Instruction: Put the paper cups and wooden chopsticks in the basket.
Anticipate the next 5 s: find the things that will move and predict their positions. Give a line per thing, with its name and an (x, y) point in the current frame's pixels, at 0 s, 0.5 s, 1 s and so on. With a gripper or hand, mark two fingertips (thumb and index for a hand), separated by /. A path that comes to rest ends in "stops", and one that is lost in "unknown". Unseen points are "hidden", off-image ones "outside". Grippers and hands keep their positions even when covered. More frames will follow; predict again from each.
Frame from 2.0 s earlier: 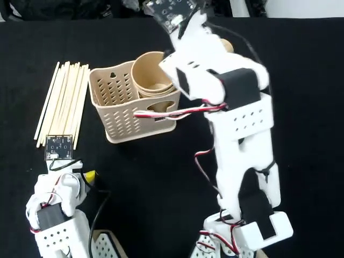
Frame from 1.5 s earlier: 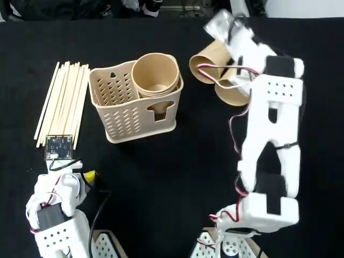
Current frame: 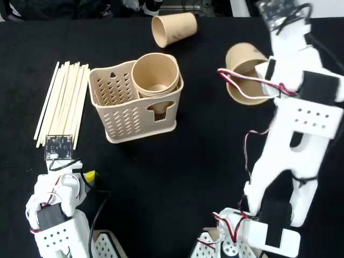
paper cup with printed drawing: (174, 30) (169, 19) (171, 23) (174, 28) stops
brown paper cup: (248, 74) (225, 56) (192, 61) (170, 66) (166, 71) (160, 73) (157, 74) (155, 75) (155, 75) (155, 75) (151, 78)
left gripper: (67, 169)/(96, 173) (67, 169)/(96, 173) (67, 169)/(96, 173) (67, 169)/(96, 173) (67, 169)/(96, 173) (67, 169)/(96, 173) (67, 169)/(96, 173) (62, 167)/(91, 170) (35, 146)/(73, 139) (48, 110)/(87, 104) (71, 95)/(102, 92)
right gripper: (261, 67)/(267, 63) (245, 54)/(252, 49) (212, 54)/(219, 50) (188, 56)/(195, 51) (180, 57)/(187, 53) (168, 58)/(174, 53) (175, 58)/(188, 50) (223, 64)/(237, 59) (255, 85)/(266, 84) (253, 102)/(261, 101) (250, 105)/(256, 105)

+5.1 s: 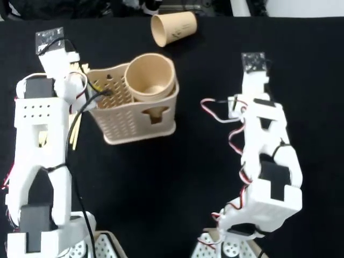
brown paper cup: (150, 79) (132, 81) (124, 84) (123, 84) (123, 84) (124, 82) (124, 83) (127, 83) (139, 80) (133, 81) (137, 81)
stack of paper cups: (151, 86) (133, 88) (125, 91) (124, 91) (124, 91) (126, 89) (126, 90) (128, 90) (141, 87) (135, 88) (138, 88)
beige plastic basket: (133, 102) (117, 105) (109, 109) (107, 109) (107, 109) (108, 107) (108, 108) (110, 108) (120, 106) (117, 108) (120, 108)
left gripper: (73, 96)/(102, 91) (62, 97)/(87, 96) (47, 98)/(75, 94) (46, 105)/(74, 100) (46, 107)/(75, 102) (41, 104)/(74, 102) (5, 92)/(58, 103) (20, 111)/(50, 104) (36, 94)/(70, 88) (46, 94)/(77, 91) (56, 99)/(83, 99)
right gripper: (249, 105)/(256, 105) (249, 105)/(256, 105) (212, 86)/(218, 84) (201, 64)/(207, 63) (197, 64)/(203, 62) (211, 61)/(217, 60) (253, 49)/(259, 50) (287, 66)/(293, 68) (283, 113)/(288, 116) (275, 120)/(280, 123) (265, 117)/(271, 119)
hand on the right: outside outside outside (166, 252)/(173, 220) (164, 244)/(170, 215) (211, 239)/(220, 212) outside outside outside outside outside

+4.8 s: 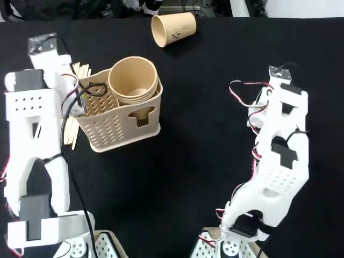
brown paper cup: (133, 81) (142, 81) (151, 82) stops
stack of paper cups: (135, 88) (143, 88) (152, 89) stops
beige plastic basket: (117, 108) (125, 107) (133, 106) stops
bunch of wooden chopsticks: (63, 104) (63, 104) (63, 104) (63, 104) (61, 104) (58, 104) (58, 99) (62, 103) (65, 105) stops
wooden chopstick: (61, 104) (61, 104) (61, 104) (61, 104) (59, 103) (54, 100) (50, 76) (35, 56) (65, 54) (91, 52) (98, 53)
wooden chopstick: (57, 104) (57, 104) (57, 104) (57, 104) (56, 103) (53, 100) (51, 81) (46, 81) (42, 78) (39, 75) hidden
wooden chopstick: (66, 105) (66, 105) (66, 105) (66, 105) (61, 104) (55, 101) (52, 84) (46, 89) hidden hidden hidden
wooden chopstick: (70, 105) (70, 105) (70, 105) (70, 105) (64, 105) (57, 105) (59, 99) (62, 102) (58, 148) (55, 182) (55, 182)
left gripper: (60, 102)/(86, 104) (49, 95)/(78, 93) (38, 87)/(69, 82) (43, 88)/(74, 82) (53, 89)/(69, 87) (51, 84)/(60, 83) (39, 60)/(47, 58) (17, 23)/(26, 17) (46, 15)/(55, 10) (73, 12)/(81, 8) (84, 20)/(92, 17)

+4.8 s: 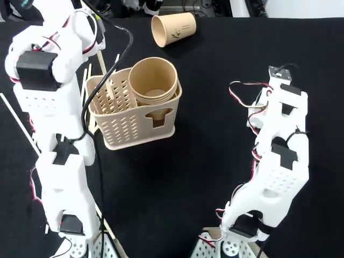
wooden chopstick: (99, 53) (98, 53) (96, 53) (97, 55) (104, 64) (126, 92) stops
wooden chopstick: hidden hidden hidden (39, 75) (39, 75) (39, 75) (39, 75) (38, 76) (38, 78) (40, 90) (43, 84)
wooden chopstick: hidden hidden hidden (35, 85) (35, 85) (35, 85) (35, 85) (37, 89) (41, 95) (39, 101) (38, 100)
left gripper: (84, 16)/(91, 13) (85, 25)/(93, 22) (87, 34)/(95, 31) (91, 44)/(98, 42) (82, 53)/(95, 51) (24, 73)/(62, 64) (33, 81)/(66, 77) (28, 86)/(52, 80) (32, 90)/(49, 85) (38, 92)/(47, 89) (37, 77)/(45, 74)

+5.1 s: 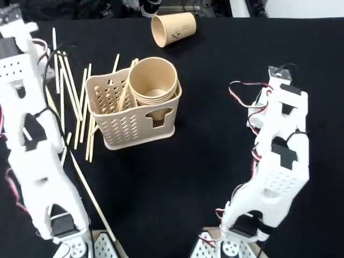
wooden chopstick: (43, 83) (61, 79) (78, 74) (96, 70) (105, 86) (115, 102) (125, 118) stops
wooden chopstick: (38, 99) (34, 132) (30, 165) (26, 197) (36, 193) (46, 189) (56, 185) (56, 185) (54, 189) (50, 197) (48, 189)
left gripper: (37, 74)/(44, 71) (55, 72)/(63, 70) (73, 71)/(81, 69) (91, 69)/(100, 68) (65, 109)/(78, 106) (39, 149)/(56, 144) (13, 189)/(33, 182) (10, 189)/(29, 181) (9, 189)/(24, 181) (10, 189)/(20, 182) (15, 173)/(21, 168)

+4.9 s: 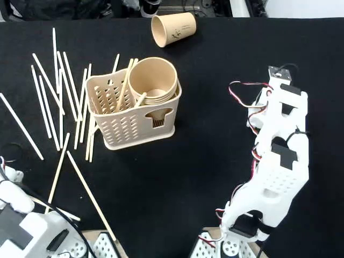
wooden chopstick: (46, 204) (58, 129) (70, 54) (95, 63) (123, 92) stops
wooden chopstick: (56, 178) hidden hidden hidden (56, 178) (56, 178) (56, 178) (52, 163) (52, 137) (62, 108) (89, 69)
left gripper: (12, 189)/(17, 184) (29, 110)/(37, 105) (47, 31)/(56, 27) (45, 45)/(64, 42) (38, 83)/(69, 80) (52, 146)/(73, 141) (56, 152)/(70, 148) (54, 141)/(62, 139) (48, 111)/(56, 110) (46, 74)/(55, 72) (61, 45)/(72, 41)

